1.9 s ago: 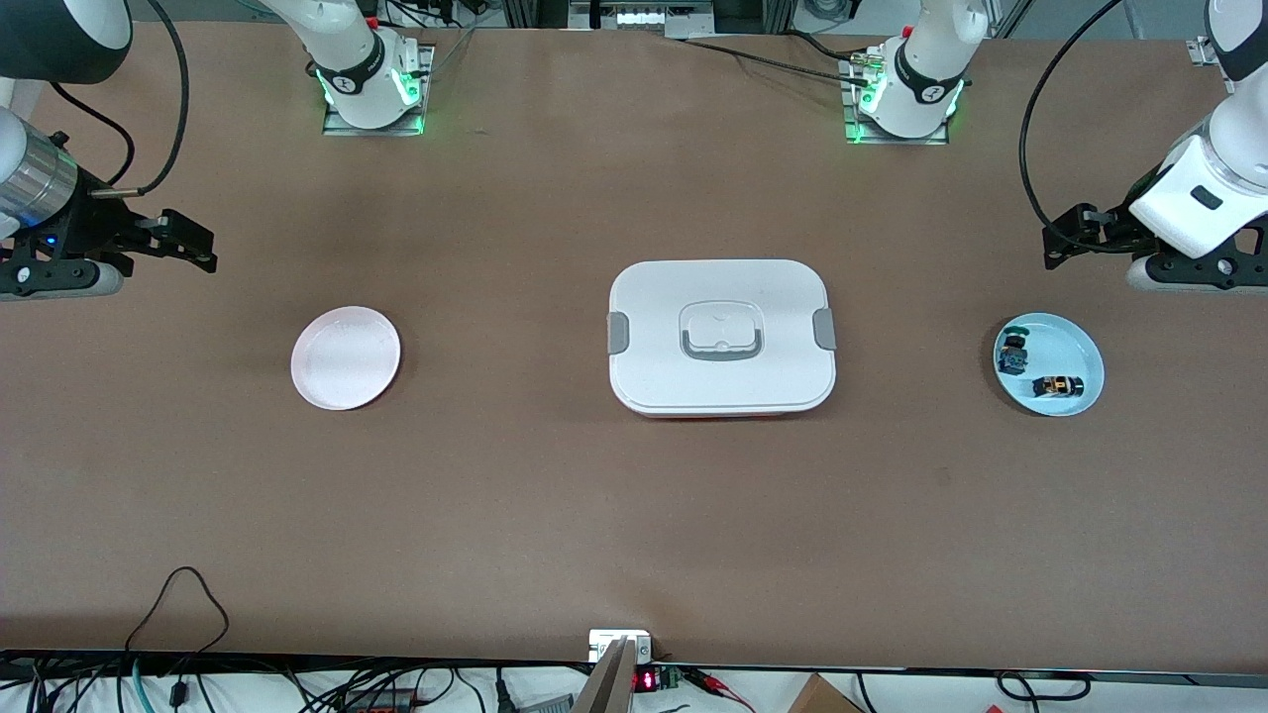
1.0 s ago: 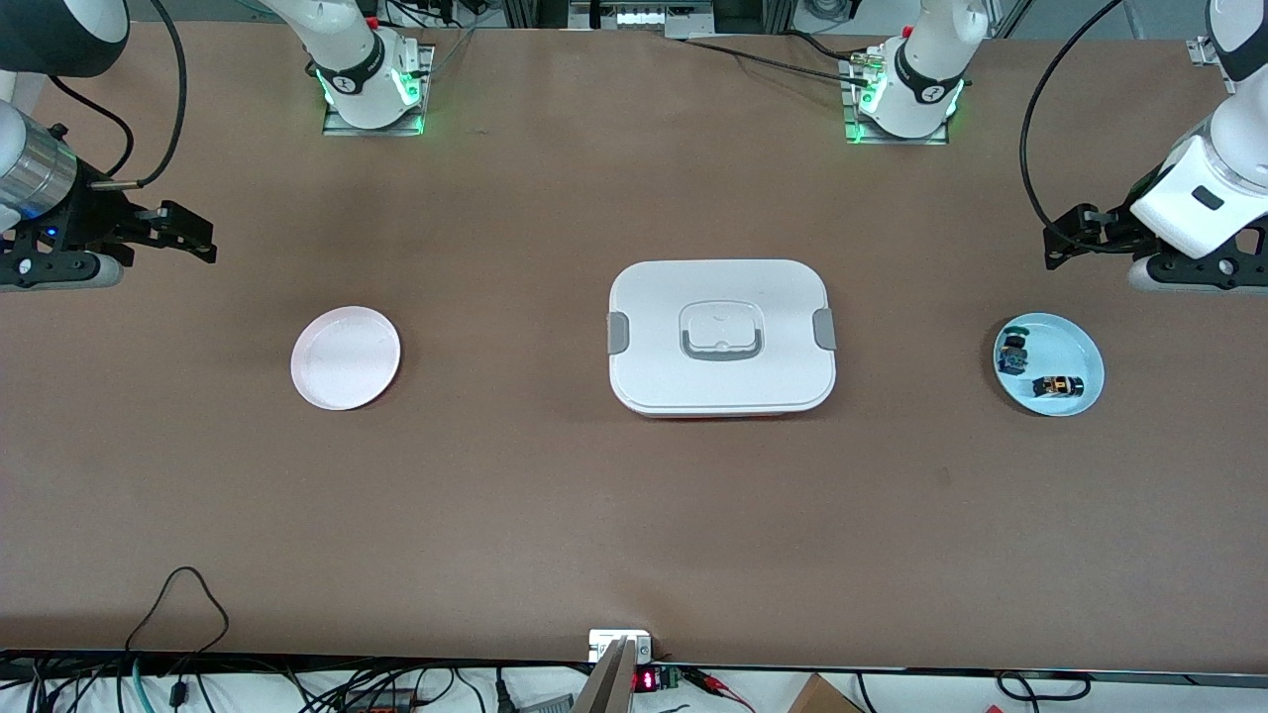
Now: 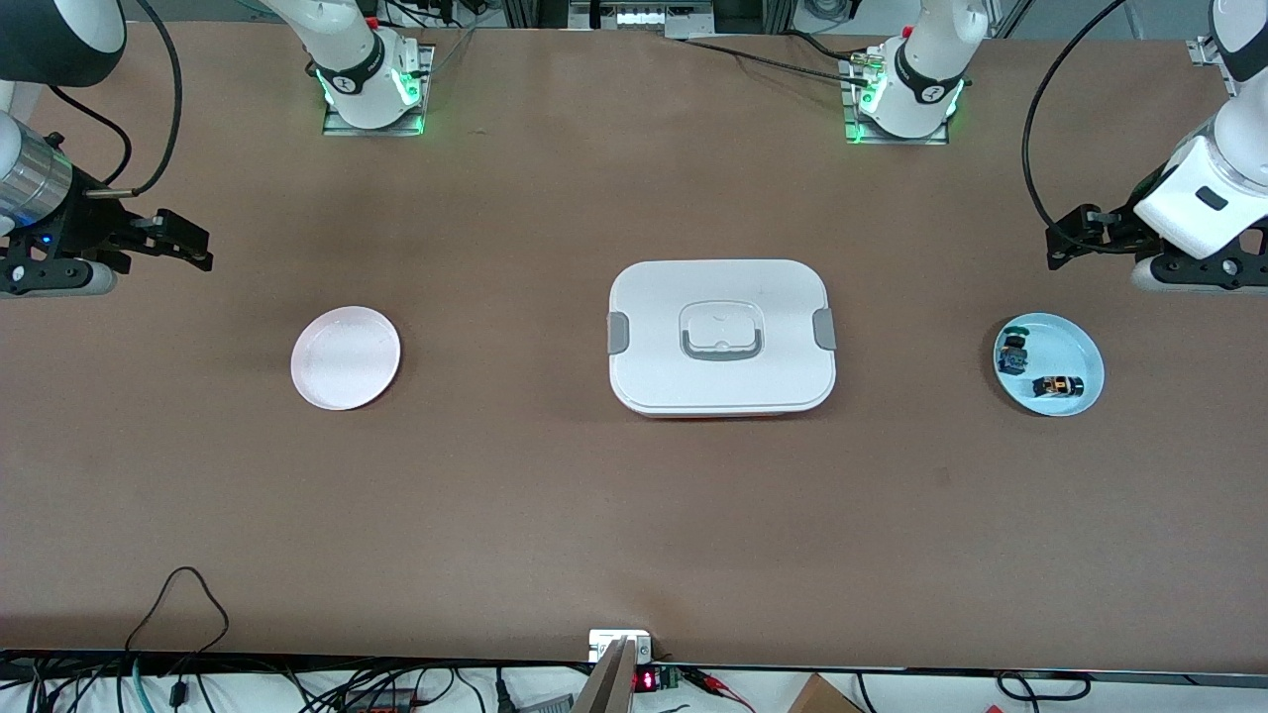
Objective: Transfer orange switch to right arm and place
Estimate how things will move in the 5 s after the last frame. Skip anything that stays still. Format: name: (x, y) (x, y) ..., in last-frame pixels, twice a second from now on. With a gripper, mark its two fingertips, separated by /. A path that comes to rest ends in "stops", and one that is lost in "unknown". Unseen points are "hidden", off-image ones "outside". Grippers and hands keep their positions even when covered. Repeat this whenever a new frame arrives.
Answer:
robot's left gripper: (1052, 263)/(1133, 265) (1054, 264)/(1135, 266) (1049, 264)/(1130, 267) (1063, 266)/(1145, 266) (1077, 307)/(1145, 298) (1070, 360)/(1130, 351) (1049, 377)/(1103, 369) (1048, 389)/(1099, 381) (1041, 389)/(1091, 384) (1033, 387)/(1083, 385) (1032, 388)/(1081, 388)
robot's right gripper: (131, 266)/(205, 264) (137, 267)/(210, 265) (145, 246)/(217, 243) stops

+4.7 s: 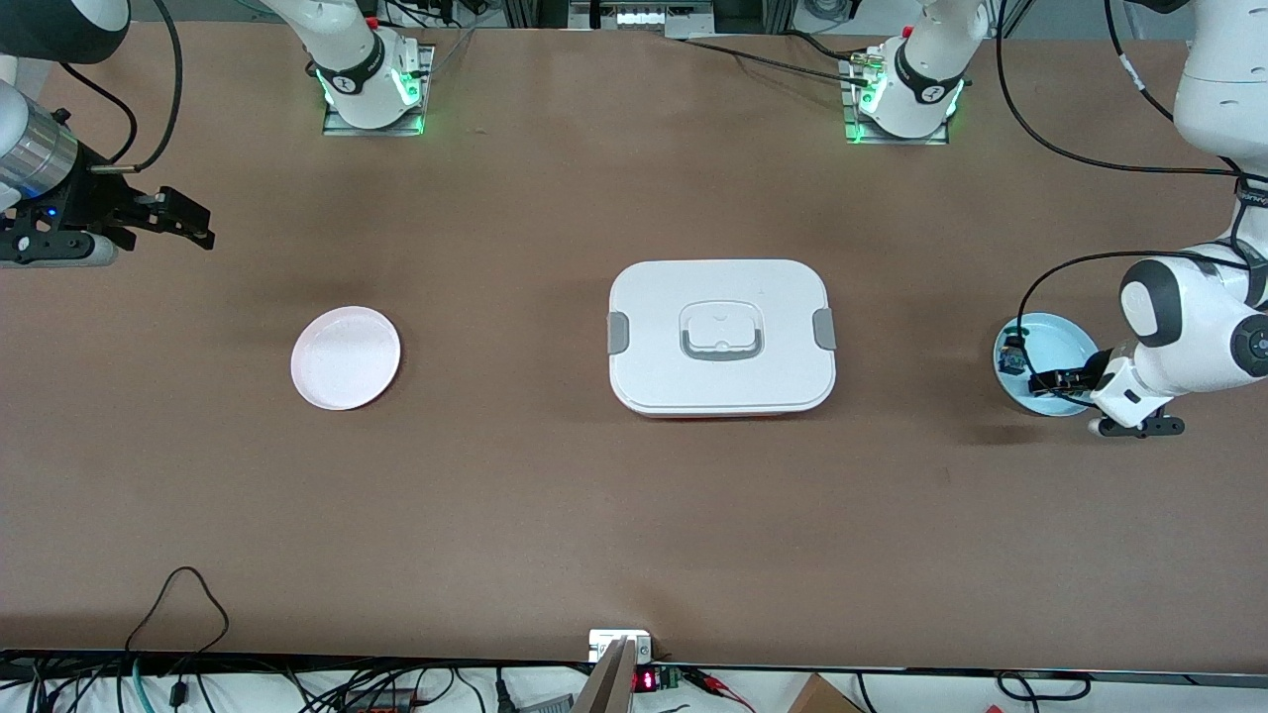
orange and black switch: (1058, 386) (1058, 386) (1058, 386) (1058, 386) (1072, 376) (1015, 357) (949, 338) (862, 318) (756, 295) (673, 280) (603, 269)
robot's left gripper: (1033, 388)/(1082, 386) (1032, 388)/(1080, 388) (1039, 386)/(1076, 388) (1040, 385)/(1077, 387) (1056, 374)/(1094, 378) (1038, 368)/(1077, 375) (953, 341)/(979, 352) (849, 291)/(862, 318) (757, 262)/(756, 315) (667, 257)/(658, 314) (594, 243)/(592, 300)
robot's right gripper: (136, 243)/(207, 243) (138, 244)/(210, 243) (138, 246)/(210, 245) (139, 247)/(211, 245) (139, 246)/(211, 245) (133, 247)/(206, 246) (149, 255)/(221, 252) (205, 264)/(268, 258) (270, 250)/(319, 240) (361, 258)/(386, 249) (419, 260)/(432, 247)

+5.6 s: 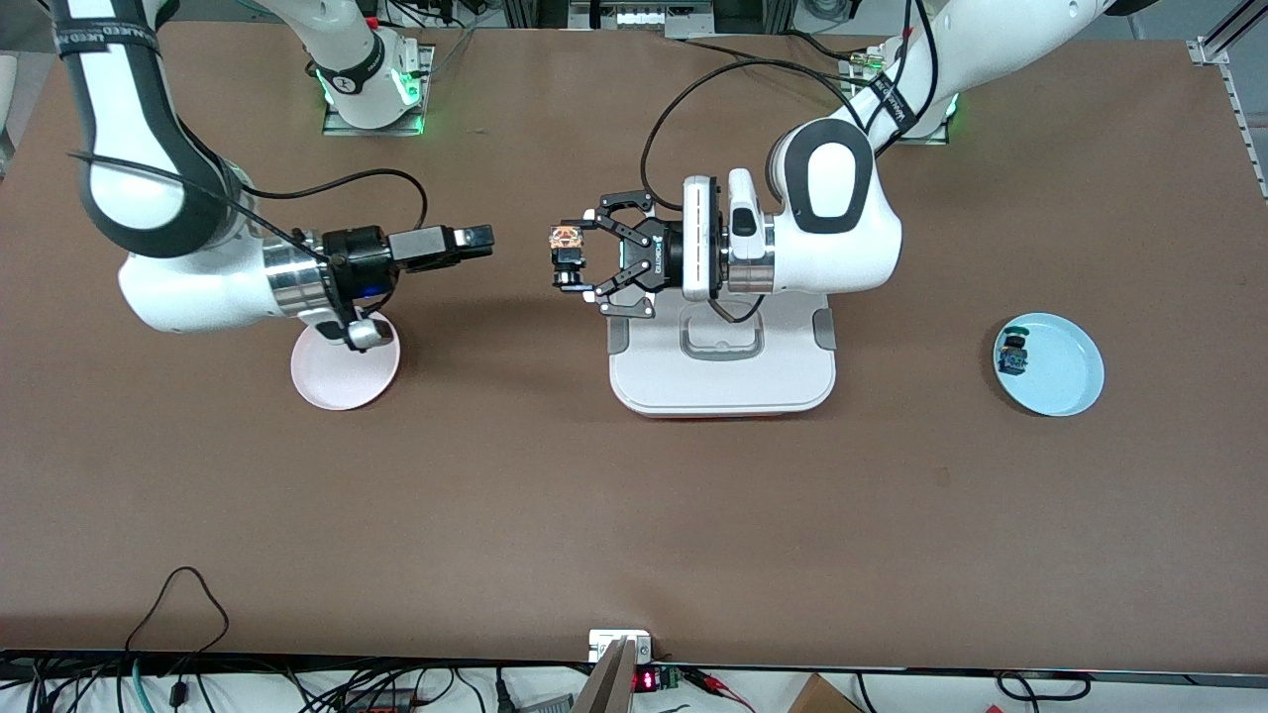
robot's right gripper: (490, 245)/(492, 235) (523, 241)/(518, 234) (540, 260)/(534, 257) (567, 254)/(566, 248) (566, 255)/(565, 249) (566, 253)/(565, 246) (568, 255)/(564, 247) (570, 252)/(566, 245) (573, 215)/(570, 210) stops

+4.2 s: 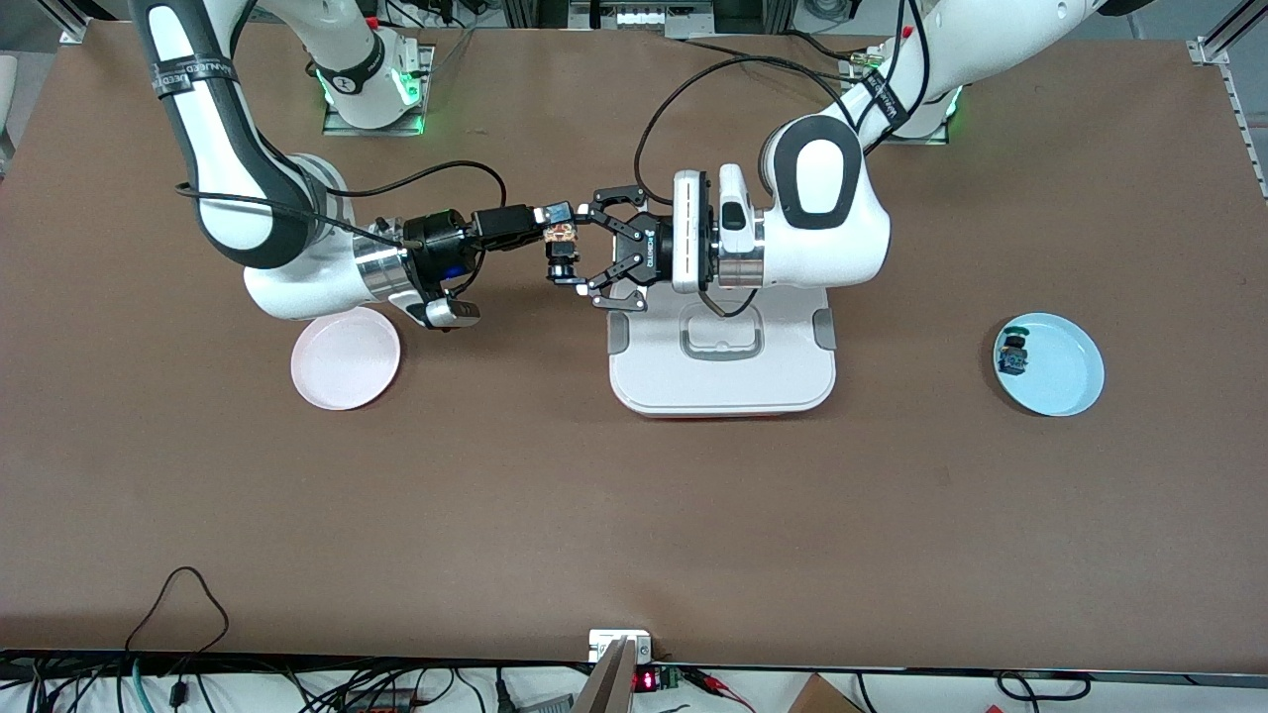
orange and black switch: (561, 252) (556, 254) (551, 257) (546, 260) (520, 266) (478, 270) (417, 283) (362, 294) (330, 315) (319, 334) (325, 344)
robot's left gripper: (555, 225)/(555, 280) (561, 217)/(561, 291) (569, 211)/(565, 287) (594, 206)/(584, 282) (638, 203)/(621, 276) (647, 184)/(631, 255) (662, 166)/(656, 236) (748, 186)/(757, 248) (812, 194)/(854, 243) (881, 235)/(946, 265) (1003, 246)/(1078, 256)
robot's right gripper: (573, 214)/(570, 210) (573, 215)/(570, 211) (573, 217)/(568, 213) (562, 224)/(557, 219) (536, 233)/(534, 229) (486, 243)/(491, 236) (409, 261)/(420, 250) (328, 282)/(339, 266) (284, 318)/(292, 300) (283, 341)/(290, 323) (285, 358)/(290, 340)

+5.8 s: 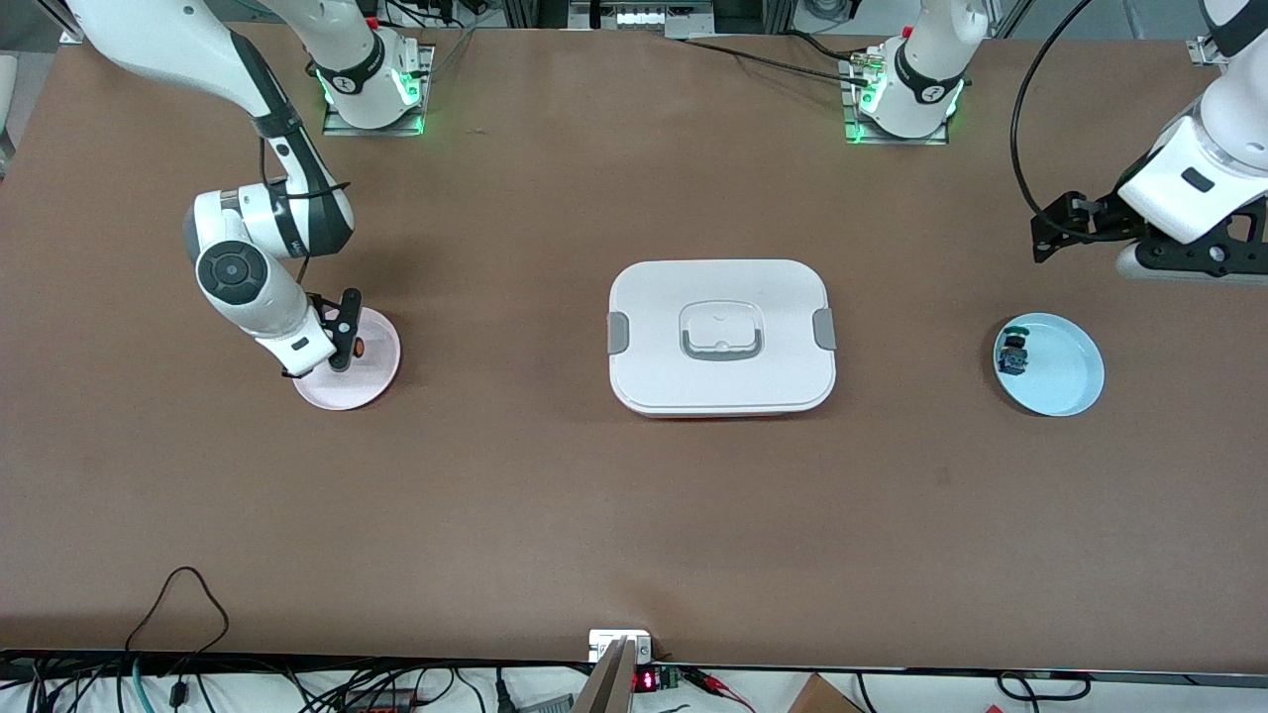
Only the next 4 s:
robot's right gripper: (312, 358)/(316, 341) (314, 362)/(317, 345) (310, 374)/(318, 338) (291, 378)/(307, 327) (278, 364)/(306, 306) (249, 353)/(303, 304) (262, 266)/(329, 252) (154, 270)/(226, 269) (96, 275)/(171, 279)

